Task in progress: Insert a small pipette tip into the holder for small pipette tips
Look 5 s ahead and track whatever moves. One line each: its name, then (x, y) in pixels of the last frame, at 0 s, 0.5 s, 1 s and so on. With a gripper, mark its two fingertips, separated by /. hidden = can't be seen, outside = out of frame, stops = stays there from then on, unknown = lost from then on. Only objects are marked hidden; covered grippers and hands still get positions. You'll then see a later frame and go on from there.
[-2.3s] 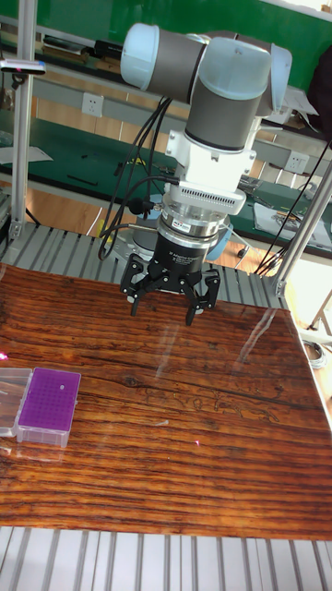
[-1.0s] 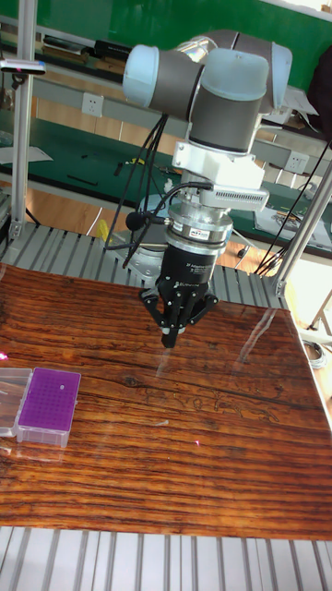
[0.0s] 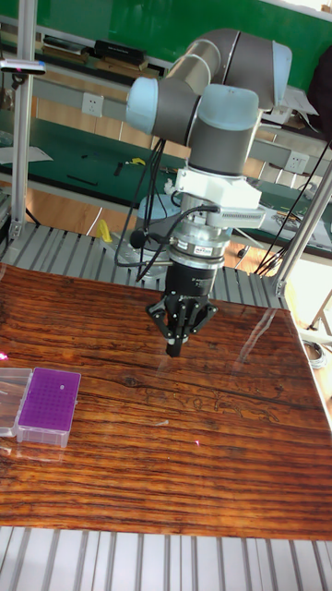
black two-finger gripper: (172, 356)/(175, 356) (175, 357)/(178, 357) (171, 351)/(174, 350) (170, 344)/(173, 343) (169, 339)/(172, 338) (150, 328)/(153, 326) (162, 360)/(163, 358) (173, 392)/(174, 389) (179, 406)/(179, 403) (184, 415)/(184, 413) (179, 420)/(179, 413)

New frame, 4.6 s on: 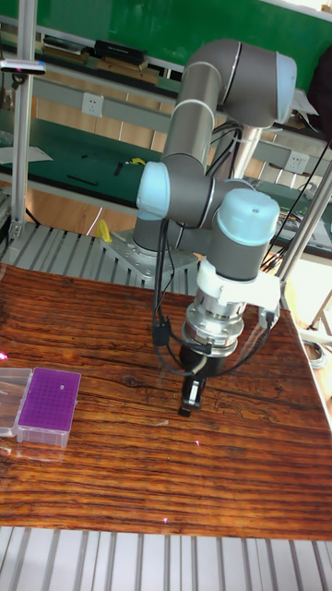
black two-finger gripper: (184, 415)/(184, 413) (178, 421)/(177, 413) (176, 421)/(173, 411) (175, 418)/(171, 408) (174, 421)/(170, 411) (174, 425)/(169, 415) (173, 427)/(168, 417) stops

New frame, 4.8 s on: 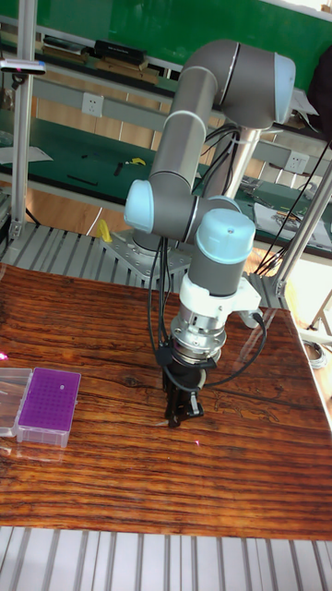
small clear pipette tip: (162, 423) (162, 424) (162, 425) (165, 417) (167, 410) (169, 401) (171, 391) stops
black two-finger gripper: (173, 426)/(169, 418) (172, 427)/(169, 421) (171, 427)/(169, 424) (173, 419)/(171, 416) (175, 412)/(173, 410) (175, 402)/(174, 399) (174, 393)/(174, 389) (176, 392)/(176, 387) (177, 393)/(178, 386) (177, 395)/(180, 388) (176, 397)/(182, 390)

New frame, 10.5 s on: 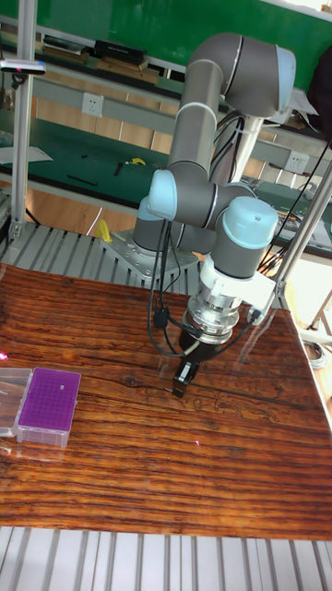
small clear pipette tip: (171, 391) (171, 391) (171, 391) (171, 391) (171, 390) (172, 390) (173, 389) (170, 384) (167, 380) (148, 380) (126, 382)
black two-finger gripper: (177, 397)/(180, 391) (178, 397)/(180, 391) (178, 396)/(180, 391) (177, 397)/(178, 391) (176, 397)/(178, 391) (177, 396)/(178, 391) (178, 395)/(179, 391) (175, 389)/(177, 386) (173, 384)/(175, 381) (154, 384)/(157, 381) (131, 385)/(135, 383)

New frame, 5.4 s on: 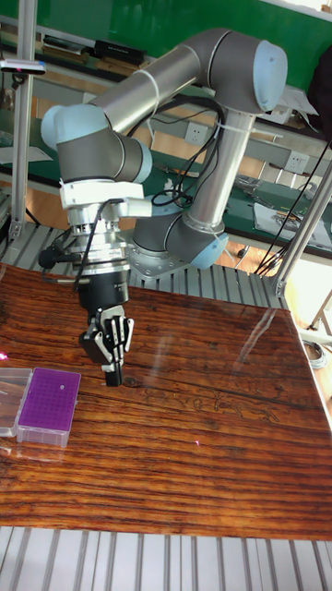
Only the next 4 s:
small clear pipette tip: (107, 384) (99, 382) (98, 382) (97, 380) (85, 371) (76, 365) (67, 360) (58, 355) (58, 367)
black two-finger gripper: (113, 386)/(117, 384) (104, 385)/(109, 383) (103, 385)/(108, 383) (101, 383)/(106, 381) (89, 372)/(94, 370) (80, 366)/(85, 364) (70, 361)/(76, 358) (61, 355)/(67, 352) (61, 367)/(66, 364)

